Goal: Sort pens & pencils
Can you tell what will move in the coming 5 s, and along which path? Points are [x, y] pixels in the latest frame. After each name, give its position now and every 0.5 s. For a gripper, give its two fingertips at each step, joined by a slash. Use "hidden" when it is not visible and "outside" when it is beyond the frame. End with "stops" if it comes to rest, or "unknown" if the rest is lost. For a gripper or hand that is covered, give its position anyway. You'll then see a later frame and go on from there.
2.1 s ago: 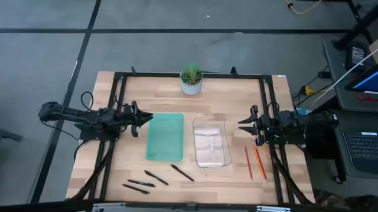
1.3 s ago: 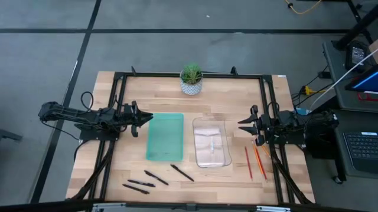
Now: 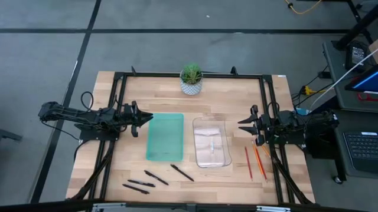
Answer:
robot's right gripper: [239, 128]/[238, 123] [239, 126]/[239, 122] [243, 119]/[243, 114] [256, 107]/[256, 101] [260, 115]/[264, 110] [256, 113]/[261, 109] [252, 117]/[256, 113] [250, 129]/[255, 126] [249, 131]/[254, 129] [248, 131]/[253, 129] [244, 131]/[249, 129]

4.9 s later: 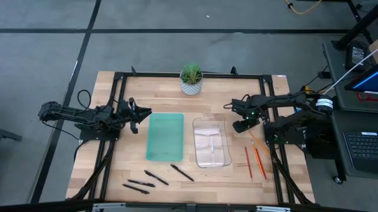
orange pencil: [260, 143] [260, 143] [260, 144] [259, 144] [258, 143] [256, 139] [254, 138] [253, 137] hidden [214, 138] [210, 143]
robot's right gripper: [246, 131]/[251, 129] [247, 130]/[252, 127] [249, 135]/[255, 132] [249, 135]/[252, 133] [249, 134]/[250, 133] [247, 129]/[247, 129] [244, 128]/[245, 128] [242, 124]/[243, 124] [222, 118]/[223, 117] [208, 128]/[208, 128] [206, 129]/[207, 128]

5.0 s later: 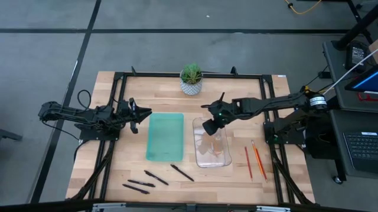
robot's right gripper: [206, 129]/[207, 128] [208, 125]/[210, 122] [240, 127]/[243, 124] [253, 142]/[257, 139] [246, 157]/[252, 155] [245, 159]/[252, 156] [245, 160]/[253, 158] [246, 160]/[251, 158] [246, 159]/[248, 158] [248, 155]/[248, 155] [248, 152]/[248, 152]

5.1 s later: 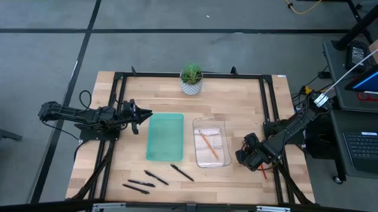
red pencil: [249, 155] [249, 155] [249, 155] [249, 155] [245, 154] [240, 154] [237, 155] [237, 155] [237, 156] [240, 153] [240, 153]
robot's right gripper: [247, 152]/[249, 152] [245, 153]/[251, 151] [246, 153]/[252, 151] [249, 152]/[249, 152] [246, 148]/[246, 148] [242, 148]/[243, 148] [236, 156]/[241, 151] [238, 165]/[242, 161] [238, 164]/[243, 160] [243, 158]/[248, 153] [242, 163]/[246, 159]

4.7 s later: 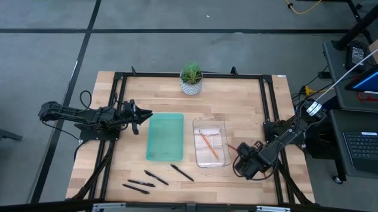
robot's right gripper: [243, 160]/[247, 156] [242, 163]/[246, 158] [244, 161]/[245, 160] [244, 160]/[245, 159] [246, 156]/[246, 156] [246, 156]/[246, 156] [239, 155]/[244, 151] [240, 154]/[245, 149] [242, 154]/[243, 153] [245, 152]/[245, 151] [245, 144]/[245, 144]

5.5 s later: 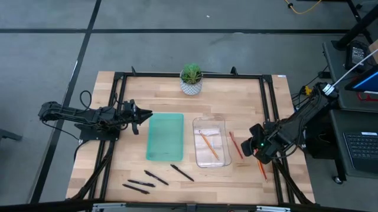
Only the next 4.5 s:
red pencil: [236, 145] [236, 145] [236, 145] [239, 144] [243, 143] [246, 141] [246, 141] [246, 141] [246, 138] [246, 134]
red pencil: [261, 164] [261, 164] [261, 164] [264, 163] [267, 163] stops
robot's right gripper: [245, 142]/[245, 142] [239, 143]/[245, 140] [236, 153]/[241, 149] [240, 151]/[244, 149] [243, 149]/[243, 149] [247, 143]/[248, 143] [245, 143]/[250, 140] [244, 144]/[251, 141] [245, 143]/[249, 141] [246, 140]/[247, 140]

